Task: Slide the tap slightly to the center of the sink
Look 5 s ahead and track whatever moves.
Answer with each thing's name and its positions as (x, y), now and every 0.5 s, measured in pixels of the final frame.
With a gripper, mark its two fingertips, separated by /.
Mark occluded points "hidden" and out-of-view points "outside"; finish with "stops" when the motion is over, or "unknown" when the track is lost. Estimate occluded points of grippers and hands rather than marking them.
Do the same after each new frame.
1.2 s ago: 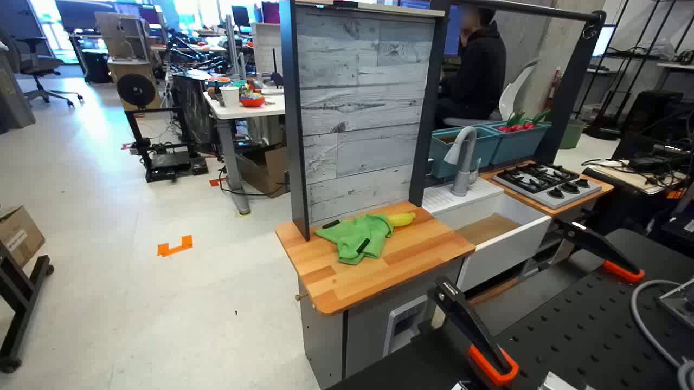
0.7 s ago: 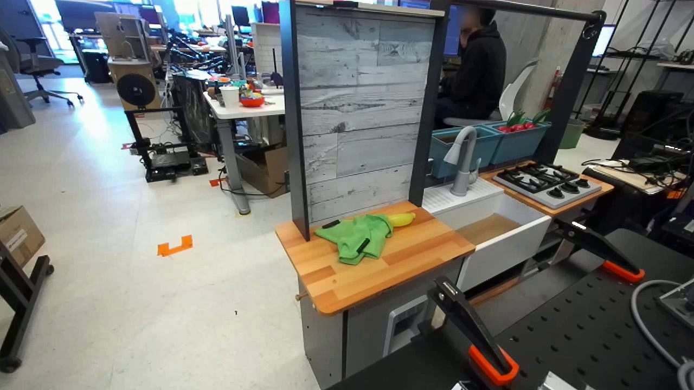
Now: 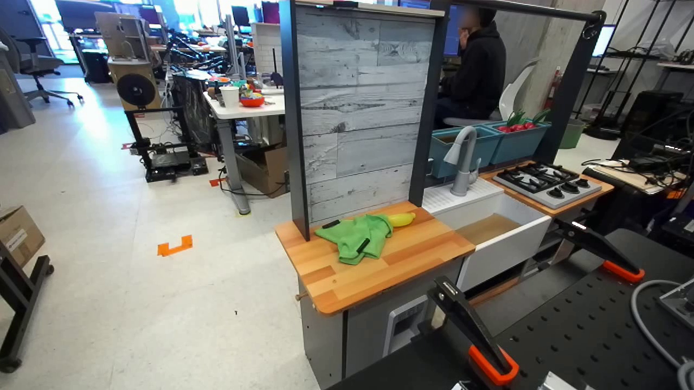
gripper: outside outside (610, 1)/outside (529, 67)/(486, 59) (510, 96)/(470, 89) (502, 109)/(466, 101) (495, 125)/(462, 116) (489, 136)/(456, 129) (478, 141)/(457, 138) (470, 142)/(462, 140) (483, 142)/(474, 142)

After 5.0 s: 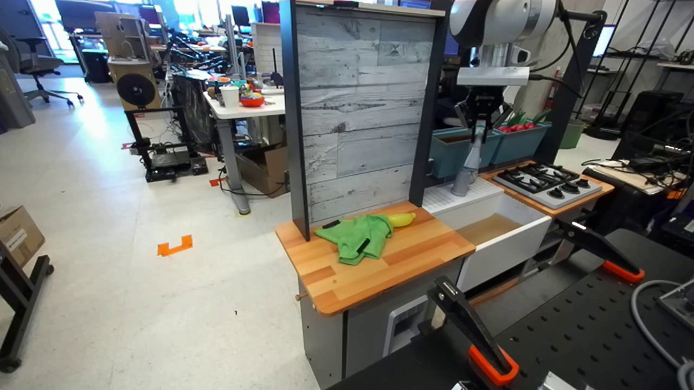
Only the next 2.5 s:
gripper: (483, 142)/(474, 142) (490, 142)/(481, 143) (493, 142)/(484, 143) (510, 138)/(483, 141) (516, 134)/(483, 138) (514, 134)/(483, 138)

